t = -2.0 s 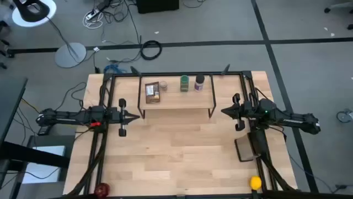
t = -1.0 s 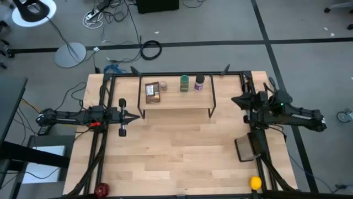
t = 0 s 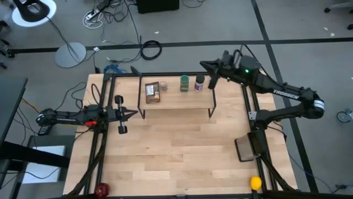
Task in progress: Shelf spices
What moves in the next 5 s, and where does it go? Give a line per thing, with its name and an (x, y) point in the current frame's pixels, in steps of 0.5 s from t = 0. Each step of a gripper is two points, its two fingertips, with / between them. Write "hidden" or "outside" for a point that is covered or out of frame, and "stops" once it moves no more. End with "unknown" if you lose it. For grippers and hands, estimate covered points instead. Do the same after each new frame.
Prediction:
purple spice jar with black lid: (199, 83) (199, 83) (199, 83) (199, 83) (199, 83) (199, 83) (200, 82) (202, 80) (202, 98) (185, 130) hidden
robot's left gripper: (138, 112)/(138, 112) (135, 110)/(135, 110) (130, 106)/(130, 107) (126, 104)/(126, 105) (131, 103)/(131, 103) (135, 107)/(135, 108) (136, 107)/(136, 108) (136, 106)/(136, 107) stops
robot's right gripper: (199, 62)/(199, 62) (198, 60)/(198, 60) (198, 73)/(200, 65) (197, 76)/(200, 65) (198, 80)/(201, 70) (195, 85)/(198, 75) (196, 84)/(199, 77) (199, 82)/(202, 75) (199, 103)/(199, 95) (183, 133)/(182, 124) (176, 140)/(176, 132)

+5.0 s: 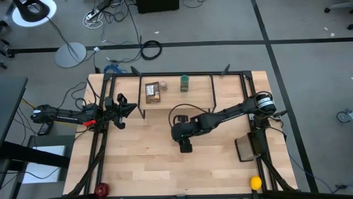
brown and orange spice packet: (152, 92) (152, 92) (152, 92) (152, 92) (152, 92) (152, 92) (152, 92) (152, 92) (152, 93) (153, 97) (154, 115)
robot's left gripper: (137, 105)/(137, 105) (137, 105)/(137, 105) (137, 105)/(137, 106) (140, 99)/(141, 104) (151, 99)/(154, 107) (158, 97)/(160, 105) (154, 96)/(156, 103) (154, 98)/(156, 104) (155, 101)/(155, 102) (155, 102)/(155, 102) (158, 107)/(158, 107)
robot's right gripper: (176, 140)/(176, 132) (174, 139)/(174, 129) (174, 137)/(173, 126) (177, 114)/(178, 102) (188, 99)/(191, 87) stops

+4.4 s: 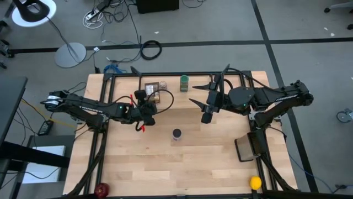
brown and orange spice packet: (152, 93) (154, 111) (156, 130) (157, 149) (156, 150) (160, 149) stops
robot's left gripper: (155, 102)/(155, 102) (159, 106)/(159, 106) (159, 121)/(159, 121) (156, 148)/(156, 148) (159, 143)/(159, 143) (161, 133)/(161, 135) (166, 115)/(167, 121) (163, 85)/(167, 94) (165, 79)/(171, 89) (171, 82)/(176, 92) (171, 84)/(174, 89)
robot's right gripper: (189, 99)/(192, 88) (189, 99)/(192, 88) (189, 99)/(192, 88) (189, 99)/(192, 88) (189, 99)/(192, 88) (189, 100)/(192, 89) (189, 100)/(192, 89) (190, 105)/(192, 94) (191, 109)/(193, 97) stops

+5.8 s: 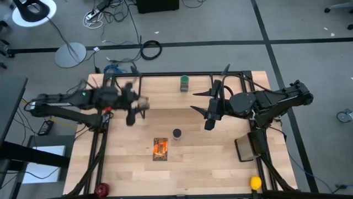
small clear shaker jar: (143, 103) (150, 128) (152, 131) stops
spice jar with green lid: (184, 83) (184, 83) (184, 83) (184, 83) (184, 83) (184, 83) (184, 83) (184, 83) (184, 83) (183, 82) (185, 92)
robot's left gripper: (149, 102)/(150, 110) (155, 125)/(155, 131) (156, 130)/(156, 136) (157, 126)/(159, 135) (165, 122)/(166, 133) (149, 107)/(151, 120) stops
robot's right gripper: (191, 106)/(193, 95) (190, 99)/(192, 88) (189, 98)/(192, 87) (189, 98)/(193, 85) (189, 93)/(194, 78) (186, 85)/(190, 73) (182, 85)/(186, 74) (179, 84)/(183, 73) (180, 83)/(182, 77) (178, 82)/(180, 75) (180, 94)/(182, 85)

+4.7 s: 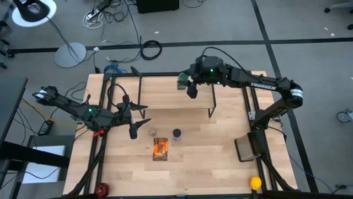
spice jar with green lid: (183, 81) (187, 99) (191, 118) (194, 128) (196, 130) (196, 132) (196, 132) (196, 132) hidden hidden hidden
robot's left gripper: (148, 107)/(151, 119) (148, 107)/(151, 119) (148, 107)/(151, 119) (148, 107)/(151, 119) (150, 108)/(153, 120) (151, 107)/(155, 119) (151, 108)/(155, 119) (151, 108)/(155, 119) (151, 111)/(154, 122) (152, 128)/(153, 139) (151, 124)/(153, 134)
robot's right gripper: (178, 82)/(180, 75) (182, 102)/(184, 93) (187, 121)/(190, 114) (190, 129)/(193, 122) (192, 129)/(195, 123) (192, 133)/(194, 124) (190, 134)/(192, 123) (184, 131)/(186, 119) (176, 124)/(178, 110) (175, 119)/(177, 103) (176, 117)/(178, 102)

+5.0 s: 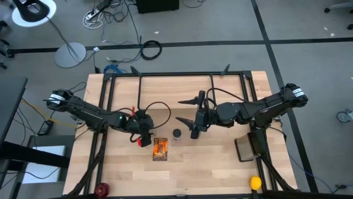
small clear shaker jar: (152, 132) (152, 132) hidden hidden hidden hidden hidden hidden (148, 82) stops
robot's left gripper: (151, 124)/(153, 134) (151, 126)/(153, 136) (153, 126)/(155, 136) (153, 128)/(155, 136) (154, 131)/(155, 138) (156, 130)/(157, 136) (156, 112)/(156, 119) (151, 91)/(151, 97) (151, 81)/(150, 87) stops
robot's right gripper: (176, 117)/(178, 102) (176, 117)/(178, 102) (176, 117)/(178, 102) (176, 117)/(178, 102) (176, 117)/(178, 102) (176, 117)/(178, 102) (176, 119)/(178, 104) (177, 123)/(178, 108) stops

